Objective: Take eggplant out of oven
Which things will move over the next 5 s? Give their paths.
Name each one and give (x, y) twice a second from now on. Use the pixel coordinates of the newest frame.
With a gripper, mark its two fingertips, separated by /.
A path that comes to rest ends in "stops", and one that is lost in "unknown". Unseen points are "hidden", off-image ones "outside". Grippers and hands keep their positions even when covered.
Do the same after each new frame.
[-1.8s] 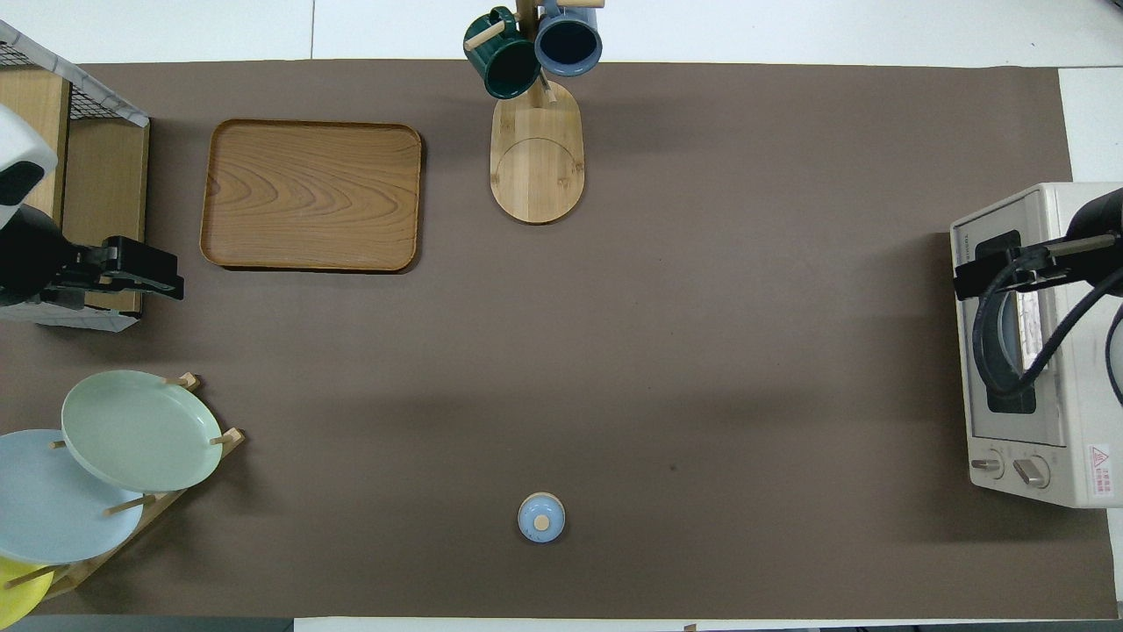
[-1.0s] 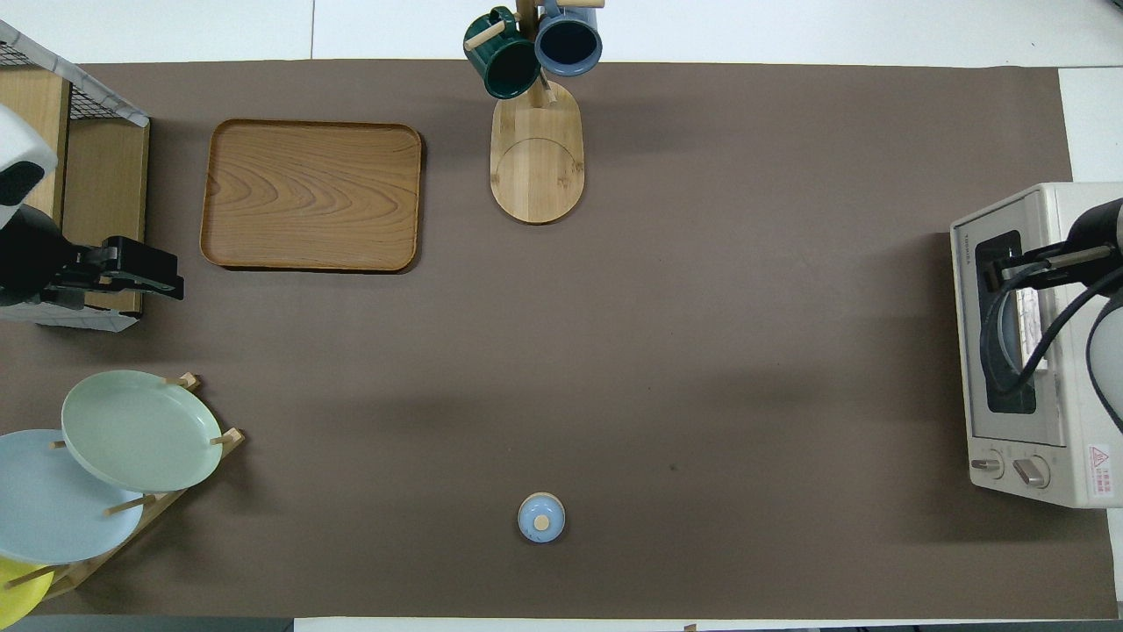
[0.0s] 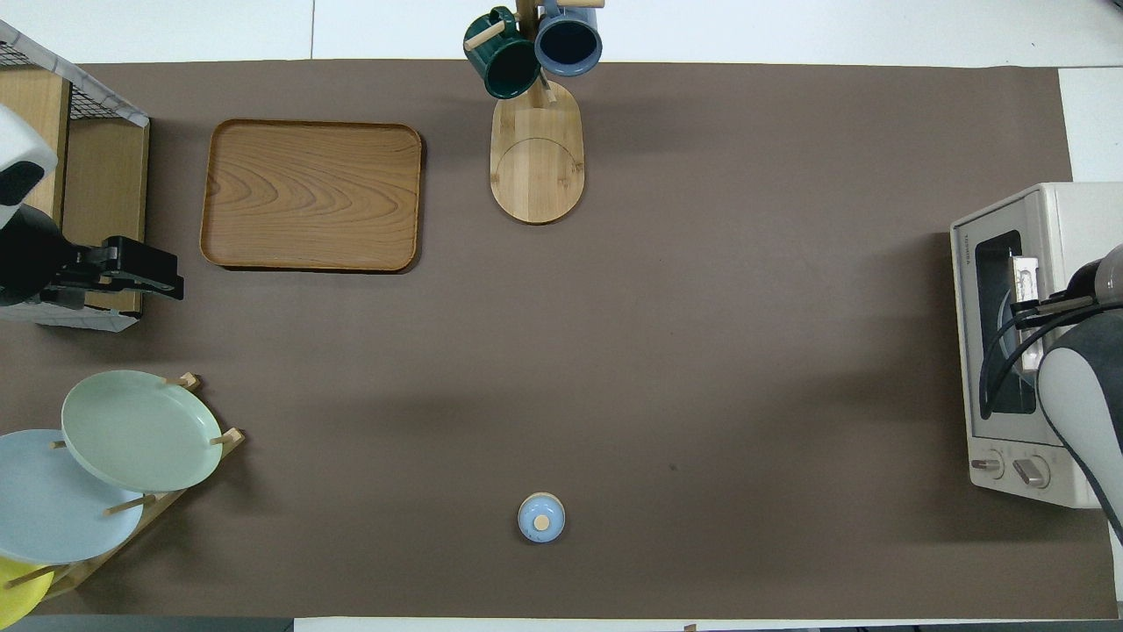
toaster oven door: (1009, 321) (1009, 321) (969, 323) (924, 327) (910, 330) stops
light blue plate: hidden hidden hidden hidden (1039, 330) hidden hidden hidden (997, 318) (992, 316) (987, 312)
robot's right gripper: (1040, 309)/(1039, 309) (1031, 309)/(1030, 309) (943, 309)/(943, 309) (856, 298)/(856, 298) (839, 299)/(839, 299) (890, 286)/(864, 286) (932, 304)/(903, 304) (936, 309)/(909, 310) (938, 310)/(911, 311) (937, 318)/(922, 319) (930, 320)/(928, 320)

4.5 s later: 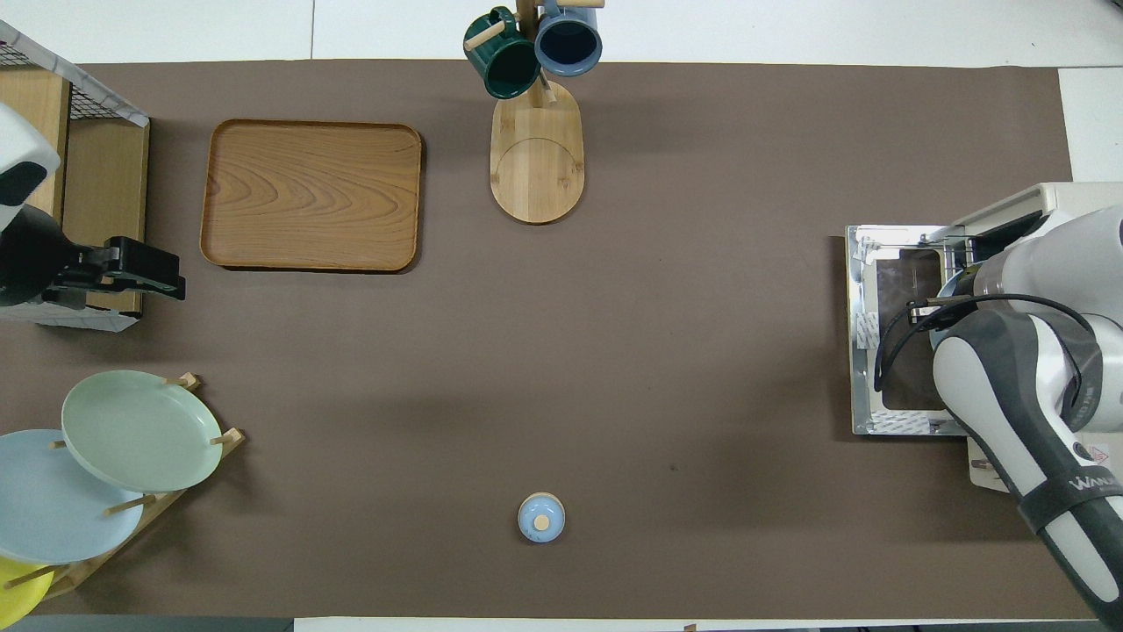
light blue plate: (991, 316) (987, 312) hidden (795, 320) (672, 347) (584, 344) (550, 346) (537, 348) stops
dark purple eggplant: hidden (993, 300) hidden (812, 311) (688, 335) (598, 336) (560, 336) (546, 337) stops
robot's left gripper: (169, 285)/(76, 295) (170, 285)/(77, 295) (169, 285)/(76, 295) (167, 284)/(73, 295) (166, 284)/(72, 295) (164, 276)/(71, 286) (164, 273)/(70, 284) (164, 271)/(70, 282) (211, 265)/(122, 298) (376, 269)/(316, 329) (500, 274)/(473, 340)
robot's right gripper: (936, 319)/(922, 319) (930, 320)/(928, 320) (897, 302)/(895, 303) (765, 324)/(763, 325) (608, 345)/(606, 345) (520, 345)/(518, 345) (482, 350)/(480, 350) (488, 343)/(464, 344) (639, 284)/(634, 285) (768, 287)/(767, 287) (815, 314)/(815, 314)

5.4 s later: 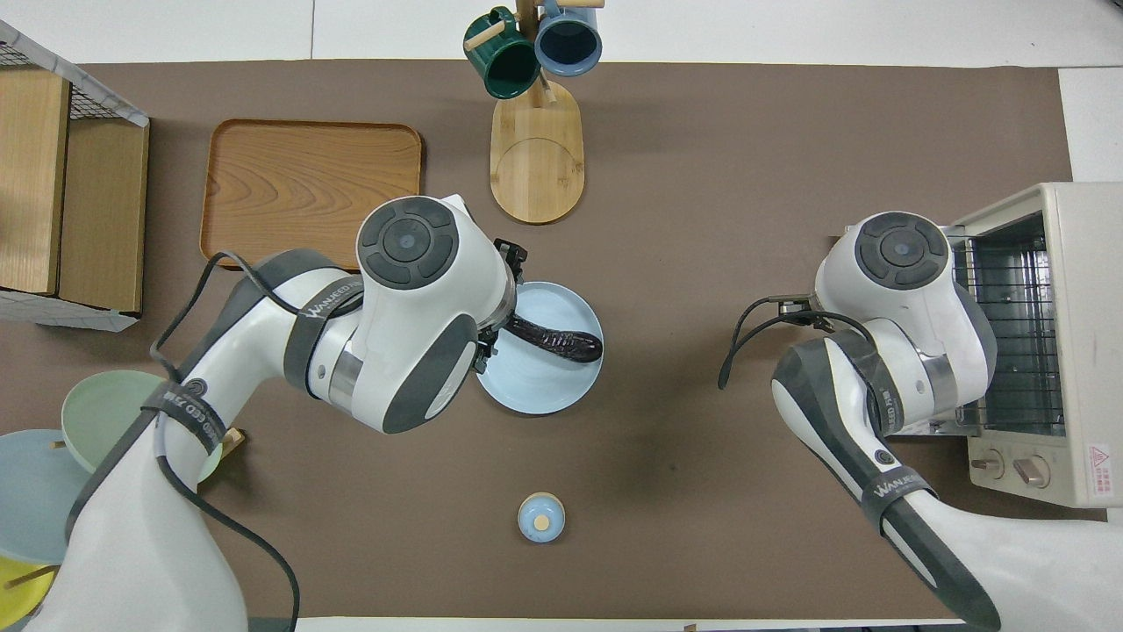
toaster oven door: (909, 330) (909, 330) (909, 330) (921, 328) (952, 324) (988, 321) (1009, 321) stops
dark purple eggplant: (546, 334) (546, 334) (546, 334) (536, 322) (464, 284) (324, 229) (293, 218) (313, 177) stops
robot's left gripper: (535, 280)/(518, 343) (552, 292)/(539, 353) (553, 304)/(543, 355) (546, 319)/(542, 339) (477, 271)/(466, 292) (325, 225)/(305, 237) (312, 199)/(292, 206) (313, 178)/(293, 183) (323, 170)/(273, 180) (248, 148)/(173, 164) (177, 217)/(85, 236)
robot's right gripper: (827, 320)/(825, 320) (840, 325)/(837, 325) (846, 327)/(842, 327) (853, 325)/(850, 325) (942, 301)/(937, 302) (1002, 295)/(996, 297) (1035, 304)/(1025, 307) (1006, 285)/(988, 290) (1030, 276)/(951, 296) (1055, 269)/(959, 291) (1054, 269)/(957, 287)

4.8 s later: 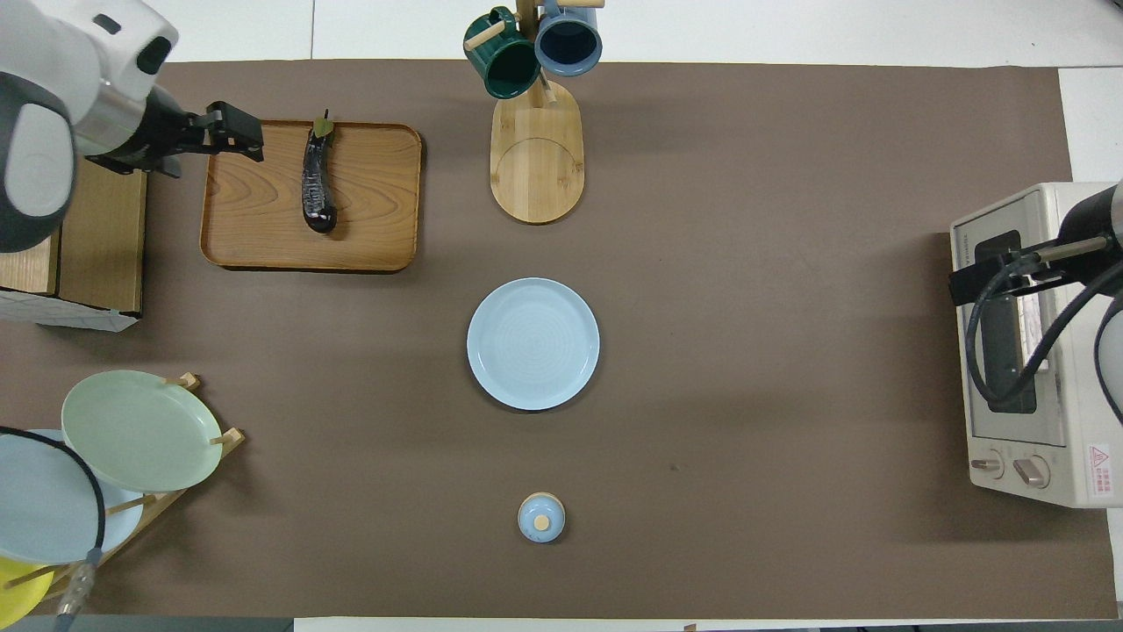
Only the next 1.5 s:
robot's left gripper: (193, 179)/(106, 197) (179, 283)/(86, 302) (157, 296)/(60, 316) (159, 298)/(60, 317)

